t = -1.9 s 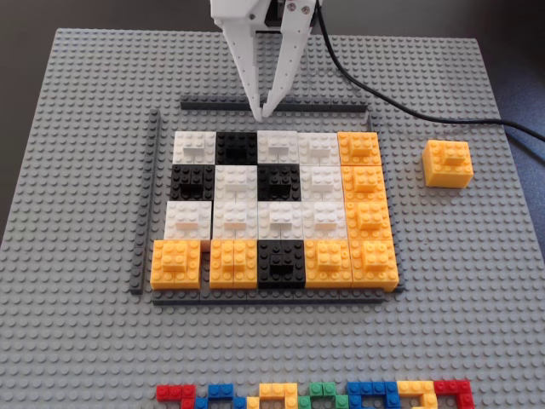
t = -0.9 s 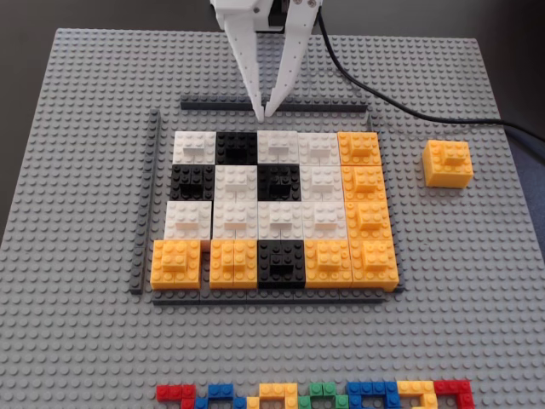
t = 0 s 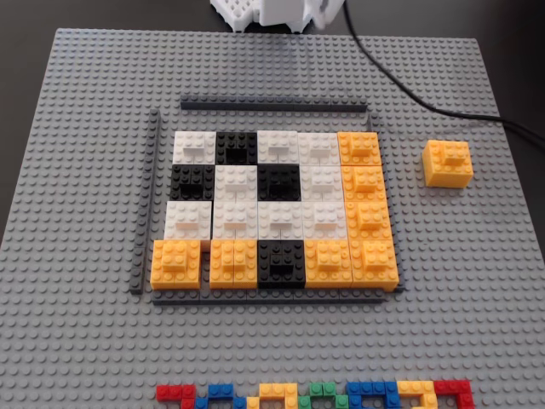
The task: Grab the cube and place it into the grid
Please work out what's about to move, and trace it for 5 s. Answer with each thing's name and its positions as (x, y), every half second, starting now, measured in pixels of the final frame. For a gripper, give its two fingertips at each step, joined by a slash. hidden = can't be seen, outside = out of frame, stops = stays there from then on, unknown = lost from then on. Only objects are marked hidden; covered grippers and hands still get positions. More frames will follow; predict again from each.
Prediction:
yellow brick cube: (447, 164) (447, 164) (447, 164) (447, 164) (447, 164) (448, 164) (454, 165) (460, 167) (457, 170) (442, 138) (424, 95)
white gripper: (320, 27)/(325, 24) outside (451, 73)/(459, 70) (449, 106)/(476, 106) (436, 141)/(492, 144) (440, 145)/(498, 148) (449, 152)/(503, 154) (447, 160)/(490, 159) (448, 163)/(479, 161) (434, 126)/(463, 125) (415, 81)/(445, 79)

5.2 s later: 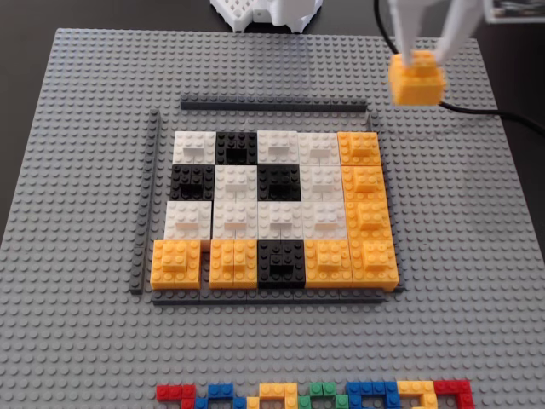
yellow brick cube: (417, 78) (362, 87) (347, 98) (349, 110) (352, 116) (354, 120) (351, 121) (351, 121) (351, 121) (350, 120) (347, 118)
white gripper: (407, 63)/(438, 61) (351, 75)/(380, 74) (337, 87)/(364, 86) (339, 100)/(367, 99) (341, 108)/(369, 106) (344, 114)/(371, 111) (341, 115)/(374, 114) (341, 115)/(390, 115) (341, 115)/(395, 114) (339, 112)/(396, 113) (337, 108)/(395, 109)

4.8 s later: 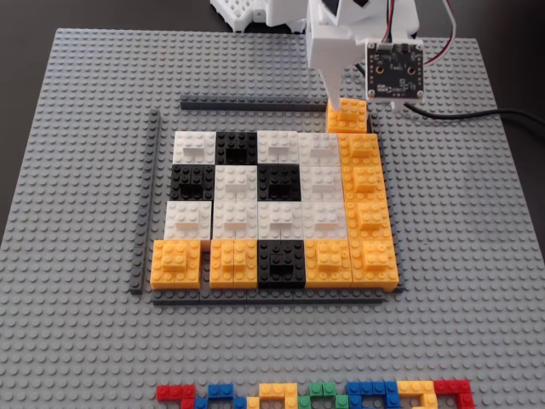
white gripper: (336, 109)/(395, 109) (338, 107)/(396, 108) (339, 107)/(399, 108) (344, 92)/(407, 93) (347, 73)/(404, 74) (338, 48)/(357, 44) (305, 54)/(312, 50) (280, 85)/(287, 81) (268, 108)/(274, 104) (271, 117)/(277, 114) (270, 120)/(276, 118)

